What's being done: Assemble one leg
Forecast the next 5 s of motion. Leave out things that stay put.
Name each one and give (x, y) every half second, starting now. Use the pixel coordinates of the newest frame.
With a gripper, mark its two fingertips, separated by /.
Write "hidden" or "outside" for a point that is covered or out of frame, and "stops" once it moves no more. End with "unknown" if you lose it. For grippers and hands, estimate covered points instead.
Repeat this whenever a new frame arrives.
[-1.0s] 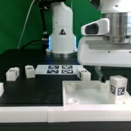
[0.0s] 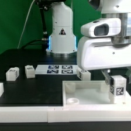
white table leg with tags: (117, 90) (117, 90) (118, 90) (118, 90) (118, 90) (117, 90) (116, 90) (115, 90) (109, 89) (104, 89) (106, 88)
white square tabletop: (94, 96) (94, 96) (94, 96) (94, 96) (94, 96) (93, 96) (93, 95) (91, 95) (88, 94) (84, 93) (84, 93)
gripper: (110, 85)/(126, 83) (111, 83)/(123, 85) (114, 82)/(122, 85) (113, 81)/(124, 87) (108, 80)/outside (105, 83)/outside (106, 84)/(127, 83) (111, 84)/(123, 84) (103, 82)/(114, 84) (94, 80)/(112, 86) (91, 80)/(114, 87)

